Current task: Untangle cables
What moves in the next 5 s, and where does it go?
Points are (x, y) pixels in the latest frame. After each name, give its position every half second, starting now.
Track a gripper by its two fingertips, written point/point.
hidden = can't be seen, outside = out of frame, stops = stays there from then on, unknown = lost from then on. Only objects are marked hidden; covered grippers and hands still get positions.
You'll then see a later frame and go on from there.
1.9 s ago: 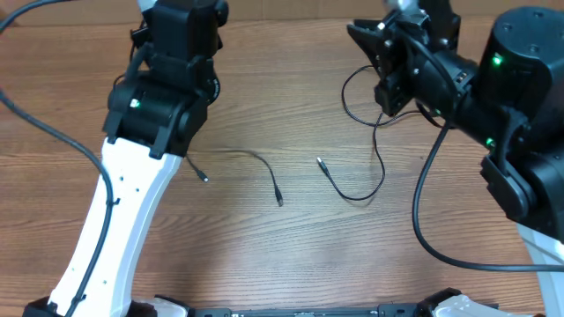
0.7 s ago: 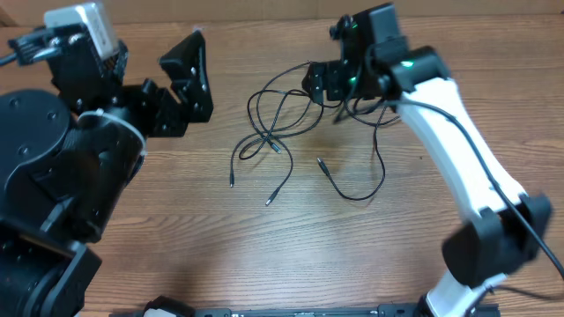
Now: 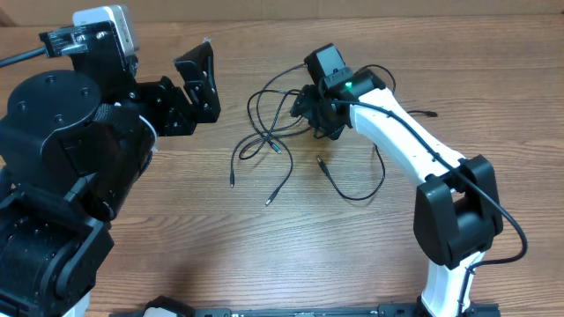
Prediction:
thin black cable: (282, 119) (282, 119) (282, 119) (282, 119) (307, 100) (340, 120) (339, 112) (391, 70) (490, 54) (527, 81) (494, 101)
long black cable with silver plugs: (279, 132) (279, 132) (279, 132) (278, 132) (291, 129) (326, 154) (325, 151) (308, 142) (301, 149) stops
robot's left gripper: (139, 57)/(209, 49) (140, 66)/(210, 60) (141, 76)/(210, 71) (142, 83)/(211, 79) (145, 80)/(213, 75) (213, 72)/(269, 70) (222, 70)/(277, 72) (221, 75)/(276, 78) (214, 88)/(269, 91) (217, 94)/(271, 96) (217, 97)/(270, 99)
robot's right gripper: (297, 112)/(321, 127) (290, 97)/(312, 112) (290, 102)/(310, 117) (299, 120)/(299, 120) (296, 101)/(296, 101) (344, 84)/(344, 84) (348, 53)/(348, 53) outside outside outside outside

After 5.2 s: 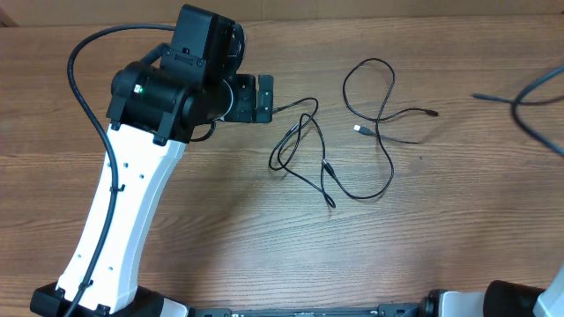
thin black cable: (471, 114) (485, 154) (487, 167) (493, 167) stops
long black cable with silver plugs: (302, 149) (302, 149) (302, 149) (302, 149) (301, 145) (305, 117) (342, 77) (379, 89) (371, 102) (405, 148) (408, 130)
robot's left gripper: (217, 97)/(270, 99) (217, 98)/(270, 100) (210, 60)/(267, 62) (185, 63)/(244, 62) (183, 72)/(242, 72) (185, 69)/(239, 72) (265, 81)/(302, 102) (296, 71)/(318, 103) (323, 68)/(332, 107) (326, 70)/(334, 110) (335, 91)/(341, 130)
robot's right gripper: outside (527, 51)/outside (379, 77)/(419, 90) (302, 125)/(325, 130) (293, 152)/(293, 152) (314, 64)/(314, 64) (361, 35)/(361, 35) (407, 7)/(407, 7) (408, 27)/(408, 27) (483, 69)/(483, 69) (484, 48)/(484, 48)

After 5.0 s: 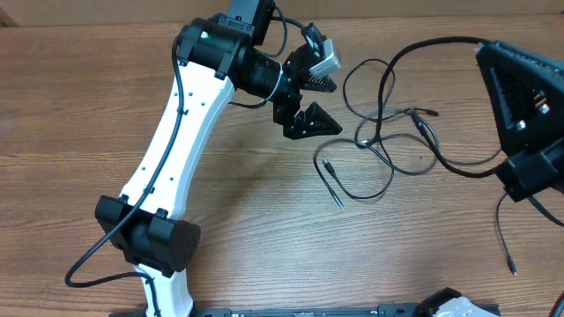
long black cable with silver plugs: (408, 130) (424, 132) (418, 125) (421, 126) (421, 125) (412, 106) (363, 44) (313, 48) (291, 24) (285, 23) (283, 27)
robot's left gripper: (335, 91)/(341, 130) (323, 98)/(330, 134) (339, 116)/(341, 149) (339, 133)/(339, 133) (348, 123)/(349, 161) (338, 120)/(338, 121) (197, 57)/(197, 57) (108, 66)/(108, 66) (70, 52)/(70, 52) (35, 57)/(35, 57) (32, 60)/(32, 60)
robot's right gripper: (484, 48)/(484, 48) (499, 40)/(499, 40) (499, 43)/(499, 43) (498, 44)/(498, 44) (497, 46)/(497, 46) (495, 49)/(495, 49) outside outside outside outside outside

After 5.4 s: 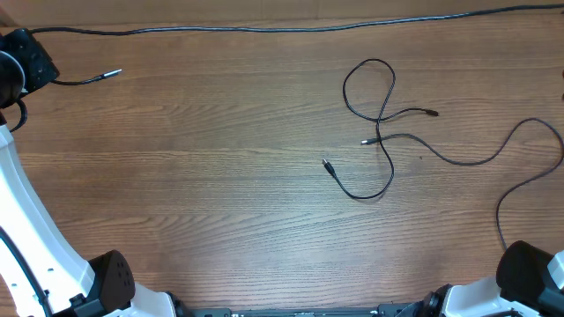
long black cable with silver plugs: (282, 30) (211, 130) (196, 110) (218, 96) (231, 88) (231, 88) (231, 88) (229, 88) (287, 106) (357, 31) (483, 62)
robot's left gripper: (33, 61)/(33, 60) (33, 62)/(33, 62) (103, 21)/(103, 21) (129, 12)/(129, 12) (129, 11)/(129, 11) (135, 13)/(135, 13) (135, 14)/(135, 14) (135, 14)/(135, 14) (148, 34)/(189, 29) (187, 26)/(248, 43) (204, 41)/(258, 57)
robot's right gripper: outside outside (311, 52)/(350, 19) (242, 80)/(265, 37) (208, 102)/(225, 56) (222, 80)/(224, 75) (217, 91)/(234, 61) (200, 54)/(201, 51) (287, 54)/(287, 54) outside outside

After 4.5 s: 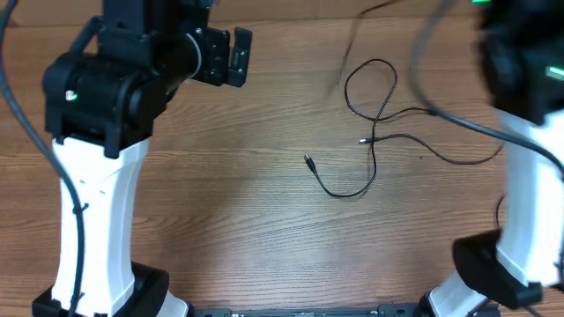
long black cable with silver plugs: (357, 31) (483, 62) (498, 66) hidden hidden hidden (552, 66) (544, 67) (535, 62) (527, 58) (529, 58)
robot's left gripper: (187, 26)/(248, 43) (204, 41)/(258, 57) (207, 42)/(263, 58) (223, 41)/(274, 57) (223, 46)/(273, 61) (225, 56)/(273, 72) (225, 60)/(272, 74) (230, 61)/(272, 74) (237, 64)/(278, 79) (237, 63)/(279, 78) (239, 44)/(286, 59)
robot's right gripper: outside outside outside outside outside outside outside (535, 33)/(535, 33) (510, 18)/(539, 38) (508, 5)/(540, 27) (408, 26)/(437, 51)

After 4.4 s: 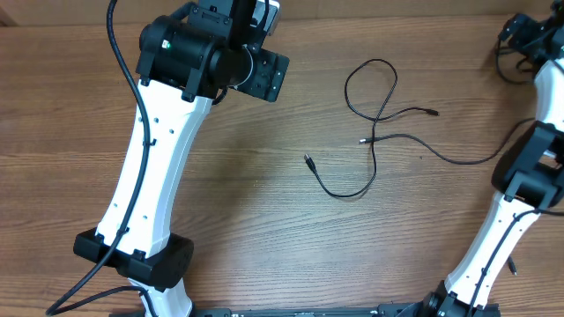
short black cable: (371, 127) (371, 127) (371, 127) (371, 127) (369, 116) (404, 63) (481, 58) (543, 121) hidden (559, 103) (473, 52)
robot's left gripper: (237, 63)/(279, 78) (239, 46)/(285, 61) (238, 41)/(288, 57) (236, 46)/(287, 63) (243, 58)/(275, 68) (233, 56)/(284, 73) (231, 61)/(282, 78) (230, 66)/(281, 83) (230, 67)/(280, 84) (230, 67)/(280, 84) (235, 48)/(287, 65)
robot's right gripper: (510, 19)/(542, 39) (429, 6)/(455, 33) (364, 68)/(401, 79) (362, 101)/(398, 111) (377, 100)/(377, 100) outside outside outside outside outside outside

